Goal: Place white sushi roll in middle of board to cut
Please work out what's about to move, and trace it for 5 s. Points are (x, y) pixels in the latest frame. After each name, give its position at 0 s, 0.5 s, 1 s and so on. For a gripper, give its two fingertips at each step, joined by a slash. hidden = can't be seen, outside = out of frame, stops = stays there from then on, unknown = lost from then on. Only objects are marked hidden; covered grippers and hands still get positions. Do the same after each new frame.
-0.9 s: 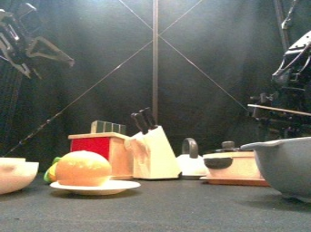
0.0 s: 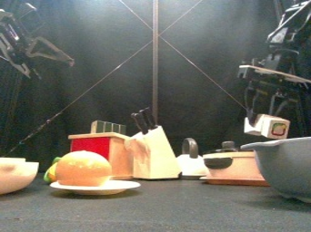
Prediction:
white sushi roll: (267, 126) (227, 107) (195, 122) (178, 155) (177, 162) (176, 170) (175, 175) stops
right gripper: (252, 125)/(271, 124) (213, 105)/(232, 106) (180, 119)/(202, 119) (162, 151)/(184, 152) (162, 156)/(185, 157) (162, 162)/(185, 162) (162, 164)/(186, 165) (162, 164)/(187, 164) (162, 161)/(187, 162) (168, 160)/(189, 163) (184, 166)/(198, 169)

